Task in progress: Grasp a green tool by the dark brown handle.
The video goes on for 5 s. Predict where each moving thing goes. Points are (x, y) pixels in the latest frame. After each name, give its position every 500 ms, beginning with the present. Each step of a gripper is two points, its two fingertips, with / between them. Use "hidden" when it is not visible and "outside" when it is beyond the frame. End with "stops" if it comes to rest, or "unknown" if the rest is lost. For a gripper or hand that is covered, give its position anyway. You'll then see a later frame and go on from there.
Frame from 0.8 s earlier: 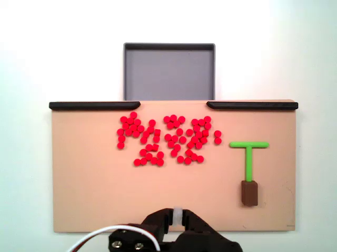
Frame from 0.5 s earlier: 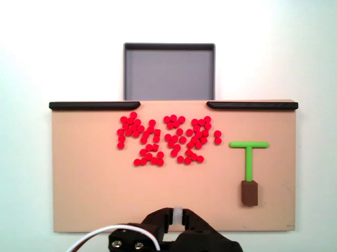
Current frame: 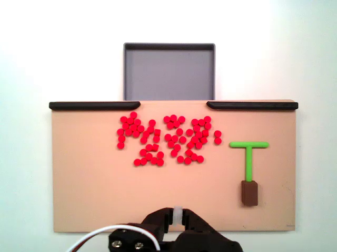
black robot gripper: (175, 207)/(180, 207) (175, 207)/(180, 207) (178, 207)/(183, 207) (200, 206)/(205, 206) (234, 202)/(239, 202) (250, 200)/(261, 200) (237, 198)/(263, 198) (224, 196)/(265, 196) (226, 194)/(266, 194) (229, 191)/(268, 192) (230, 192)/(265, 192)

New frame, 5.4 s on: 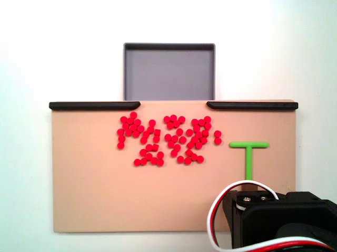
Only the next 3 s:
green T-shaped tool with brown handle: (250, 174) (250, 174) (248, 172) (216, 198) (194, 211) (179, 215) (165, 219)
black robot gripper: (231, 193)/(262, 193) (241, 193)/(261, 193) (238, 191)/(259, 191) (206, 221)/(227, 222) (184, 235)/(205, 236) (168, 238)/(189, 240) (153, 241)/(174, 243)

